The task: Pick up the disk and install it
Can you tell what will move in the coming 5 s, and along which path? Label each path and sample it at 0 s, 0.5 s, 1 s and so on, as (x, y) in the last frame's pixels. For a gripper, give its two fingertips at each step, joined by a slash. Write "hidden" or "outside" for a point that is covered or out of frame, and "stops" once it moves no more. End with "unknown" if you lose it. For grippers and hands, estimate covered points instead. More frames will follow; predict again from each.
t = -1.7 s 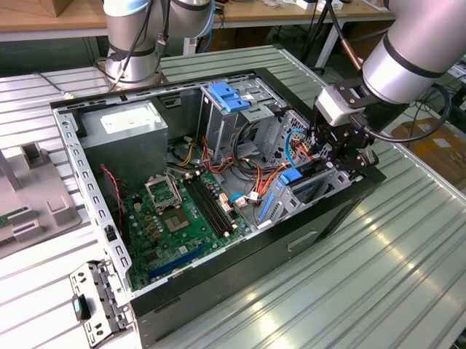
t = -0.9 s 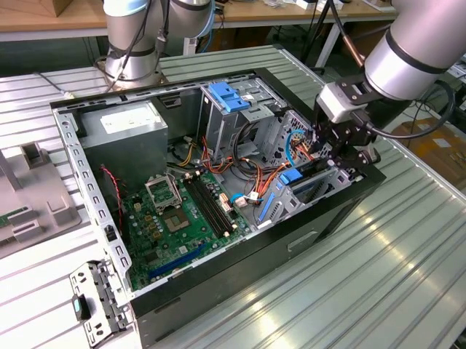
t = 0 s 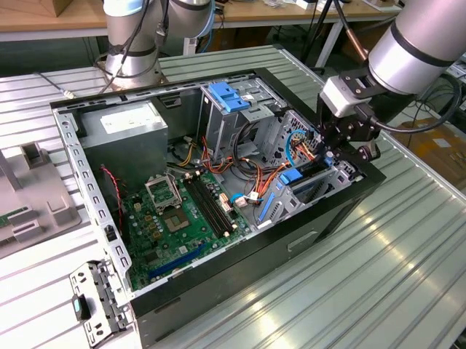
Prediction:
gripper: (319, 153)/(324, 159) (321, 156)/(321, 156) (319, 159)/(320, 159) (319, 160)/(319, 160) (319, 159)/(320, 159) (322, 154)/(323, 154) (325, 151)/(325, 151) (326, 148)/(327, 148) (328, 146)/(328, 146) (328, 145)/(328, 145) (332, 149)/(332, 150)

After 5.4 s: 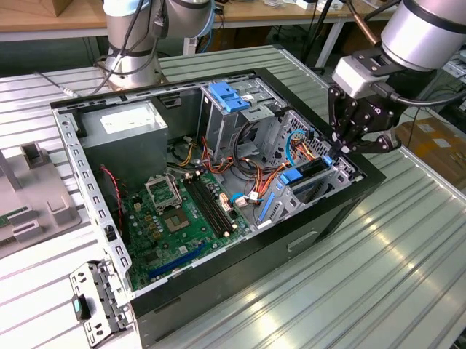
gripper: (336, 154)/(336, 154) (333, 155)/(333, 155) (327, 158)/(327, 158) (327, 158)/(328, 158) (330, 156)/(330, 157) (335, 154)/(335, 154) (338, 151)/(338, 151) stops

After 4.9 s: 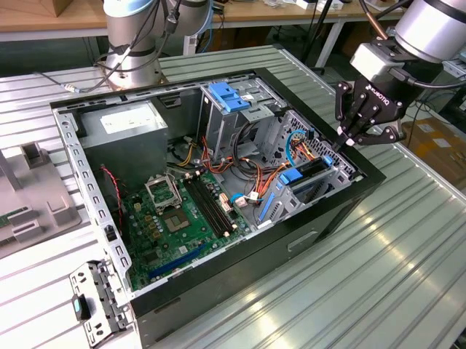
gripper: (339, 148)/(339, 148) (338, 147)/(340, 149) (334, 142)/(344, 153) (334, 140)/(346, 154) (334, 138)/(347, 152) (331, 135)/(343, 150) (328, 132)/(340, 146) (324, 130)/(336, 143) (316, 125)/(328, 139) (307, 129)/(318, 143) (307, 130)/(319, 144)

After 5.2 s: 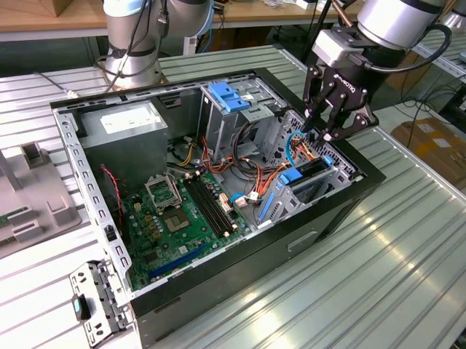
gripper: (307, 131)/(319, 144) (307, 131)/(319, 144) (308, 133)/(317, 143) (311, 136)/(314, 140) (311, 136)/(314, 140) (311, 136)/(314, 140) (310, 135)/(315, 141) (312, 137)/(318, 144) (316, 142)/(323, 149) stops

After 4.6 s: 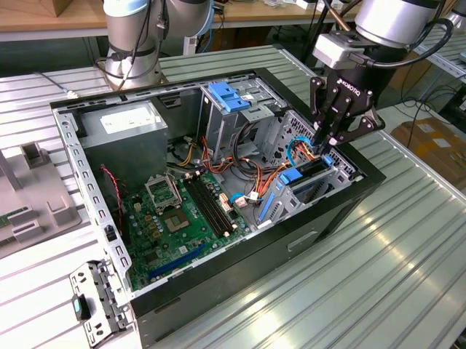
gripper: (317, 143)/(325, 151) (318, 144)/(325, 151) (318, 145)/(325, 151) (320, 147)/(322, 149) (319, 146)/(322, 148) (314, 141)/(316, 143) (316, 144)/(318, 147) (315, 147)/(317, 150) (315, 150)/(317, 153) (315, 153)/(318, 156) (315, 155)/(317, 157)

